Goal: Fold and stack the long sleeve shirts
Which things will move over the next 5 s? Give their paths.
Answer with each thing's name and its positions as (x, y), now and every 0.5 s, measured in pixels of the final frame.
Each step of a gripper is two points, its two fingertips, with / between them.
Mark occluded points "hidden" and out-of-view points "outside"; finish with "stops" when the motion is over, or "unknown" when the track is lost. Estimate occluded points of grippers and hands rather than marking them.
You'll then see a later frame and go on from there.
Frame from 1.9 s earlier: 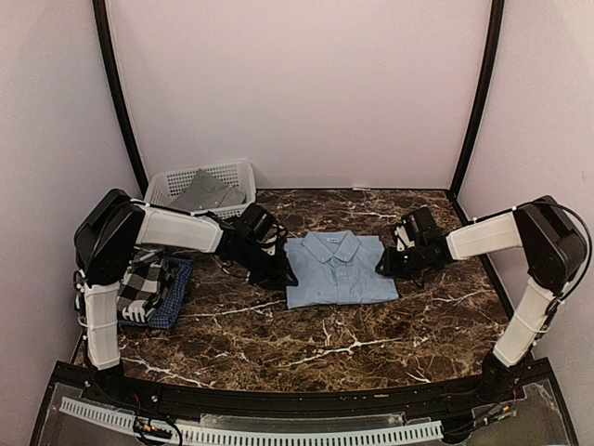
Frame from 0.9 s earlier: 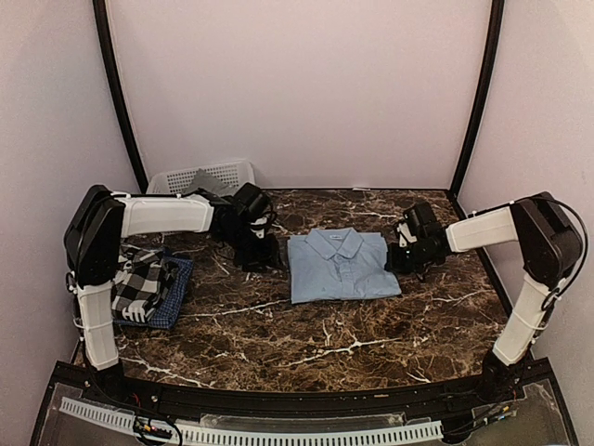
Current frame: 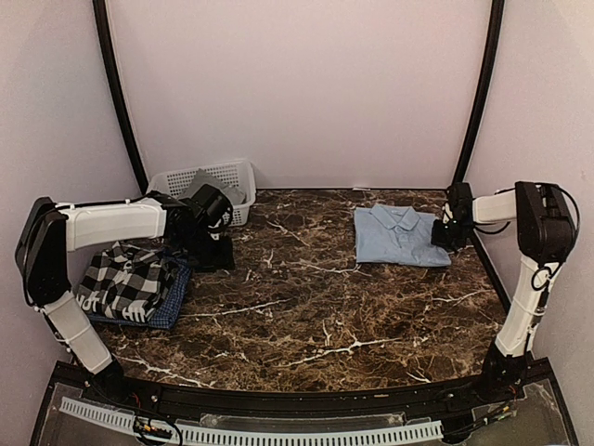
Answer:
black and white plaid shirt: (128, 282) (128, 282) (128, 282) (128, 282) (150, 282) (193, 283) (251, 283) (281, 278) (287, 277) stops
dark blue checked shirt: (135, 289) (135, 289) (135, 289) (133, 289) (155, 289) (199, 290) (257, 289) (286, 284) (291, 283) stops
robot's left gripper: (216, 269)/(233, 267) (194, 274)/(214, 274) (170, 284)/(197, 287) (167, 288)/(175, 290) (183, 283)/(185, 283) (244, 287)/(246, 288) (306, 287)/(307, 288) (340, 283)/(353, 282) (359, 269)/(379, 265) (344, 224)/(362, 220) (348, 240)/(365, 238)
robot's right gripper: (439, 243)/(440, 243) (433, 233)/(455, 238) (407, 211)/(435, 219) (400, 223)/(427, 231) (400, 216)/(427, 224) (402, 208)/(428, 216) (405, 213)/(431, 222) (409, 220)/(436, 228) (414, 221)/(441, 231) (431, 226)/(455, 238) (439, 230)/(460, 241)

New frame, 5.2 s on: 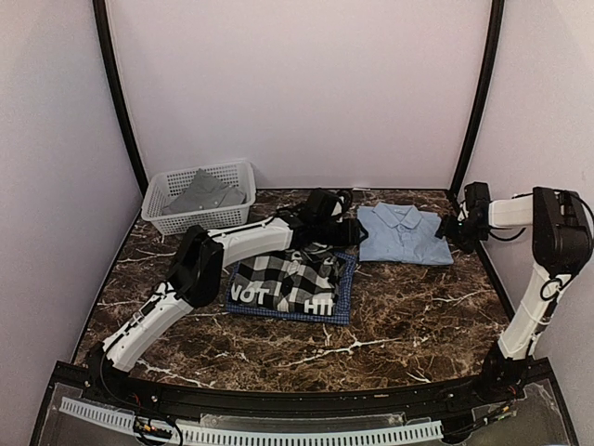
light blue collared shirt: (401, 236) (401, 236) (407, 245) (417, 258) (426, 263) (429, 265) (423, 273) (420, 279) stops
robot's left gripper: (351, 239)/(368, 237) (354, 241)/(369, 238) (356, 225)/(372, 221) (372, 241)/(391, 239) (370, 267)/(388, 268) (375, 276)/(379, 277) (375, 308)/(375, 308) (363, 296)/(380, 300) (361, 269)/(380, 271) (364, 282)/(380, 285) (378, 286)/(379, 286)
robot's right gripper: (437, 234)/(456, 244) (438, 245)/(444, 248) (447, 259)/(447, 260) (462, 276)/(463, 276) (469, 275)/(479, 282) (469, 257)/(481, 265) (466, 257)/(479, 266) (456, 266)/(469, 274) (453, 268)/(466, 276) (446, 267)/(457, 273) (449, 273)/(449, 273)

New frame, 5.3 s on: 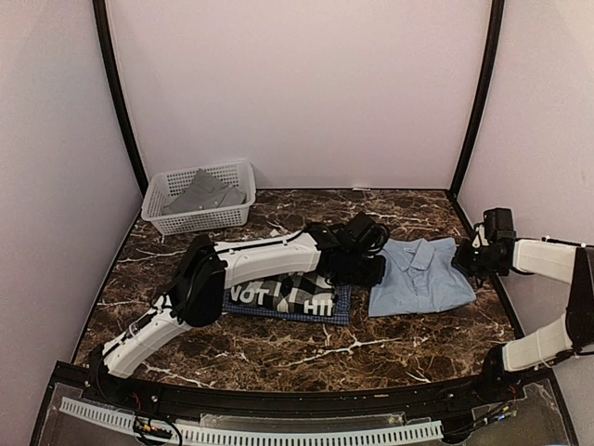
light blue collared shirt: (420, 278) (417, 255) (374, 249) (302, 246) (286, 268) (283, 272) (282, 274) (283, 276) (315, 274) (366, 271) (413, 270)
black and white plaid shirt: (287, 277) (287, 277) (287, 277) (287, 277) (287, 277) (287, 277) (287, 277) (287, 277) (318, 276) (367, 275) (413, 275)
dark blue checked shirt: (291, 283) (291, 283) (291, 283) (291, 283) (291, 283) (291, 283) (291, 285) (291, 285) (320, 283) (368, 280) (411, 279)
robot's left gripper: (380, 280)/(381, 281) (387, 245)/(388, 245) (344, 236)/(345, 236) (261, 221)/(262, 221) (237, 267)/(238, 267) (219, 261)/(234, 259) (201, 263)/(214, 258) (219, 287)/(231, 283) (246, 286)/(258, 283) (308, 276)/(319, 273) (369, 274)/(379, 272)
robot's right gripper: (453, 263)/(453, 263) (448, 231)/(448, 232) (396, 228)/(396, 228) (324, 225)/(324, 225) (329, 266)/(330, 267) (342, 264)/(354, 266) (303, 300)/(310, 299) (312, 314)/(325, 311) (327, 232)/(354, 232) (356, 204)/(383, 206) (369, 196)/(396, 197)

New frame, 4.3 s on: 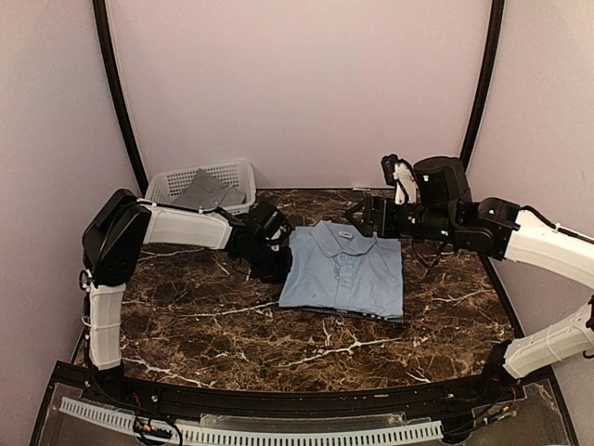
light blue collared shirt: (345, 272) (404, 268) (430, 274) (446, 278) stops
black and white plaid shirt: (347, 276) (405, 274) (431, 279) (446, 282) stops
dark blue checked shirt: (348, 281) (404, 278) (426, 282) (440, 284) stops
robot's left gripper: (285, 281)/(296, 278) (354, 269)/(364, 267) (385, 289)/(395, 286) (372, 288)/(383, 285) (316, 225)/(339, 219) (243, 189)/(278, 184) (219, 198)/(255, 192) (214, 197)/(250, 189) (213, 198)/(250, 190) (216, 201)/(252, 194) (216, 202)/(253, 195)
robot's right gripper: (347, 214)/(374, 216) (367, 194)/(394, 195) (371, 198)/(398, 198) (369, 202)/(398, 202) (367, 196)/(402, 199) (361, 193)/(396, 198) (356, 183)/(391, 189) stops

